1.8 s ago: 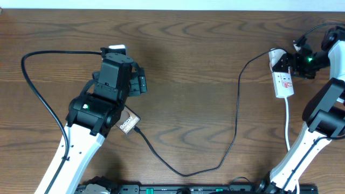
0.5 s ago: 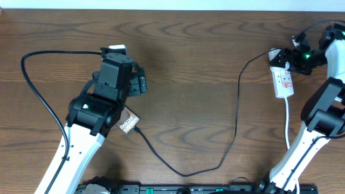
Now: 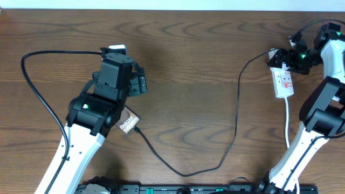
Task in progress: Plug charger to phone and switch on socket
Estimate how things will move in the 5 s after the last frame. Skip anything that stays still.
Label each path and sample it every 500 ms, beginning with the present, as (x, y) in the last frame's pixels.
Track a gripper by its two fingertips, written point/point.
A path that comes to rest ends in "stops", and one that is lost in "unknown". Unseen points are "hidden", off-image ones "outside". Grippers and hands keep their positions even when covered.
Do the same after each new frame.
robot's left gripper: (112, 74)/(140, 72) (112, 74)/(140, 72) (112, 74)/(140, 72) (112, 74)/(140, 72) (112, 74)/(140, 72) (112, 74)/(140, 72) (102, 87)/(130, 85) (82, 87)/(109, 81) (78, 103)/(103, 99) (87, 112)/(112, 109) (87, 112)/(112, 109)
robot's right gripper: (268, 65)/(286, 70) (267, 66)/(285, 71) (270, 66)/(288, 75) (300, 46)/(325, 56) (303, 43)/(330, 52) stops

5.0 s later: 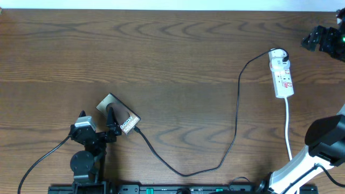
robot's right gripper: (303, 43)/(330, 52) (304, 43)/(330, 52) (304, 43)/(330, 52) (304, 44)/(332, 53) (290, 37)/(322, 39) (254, 67)/(285, 62) (253, 93)/(286, 86) (244, 108)/(276, 100) (244, 113)/(273, 108) (250, 110)/(279, 110) (250, 110)/(279, 110)

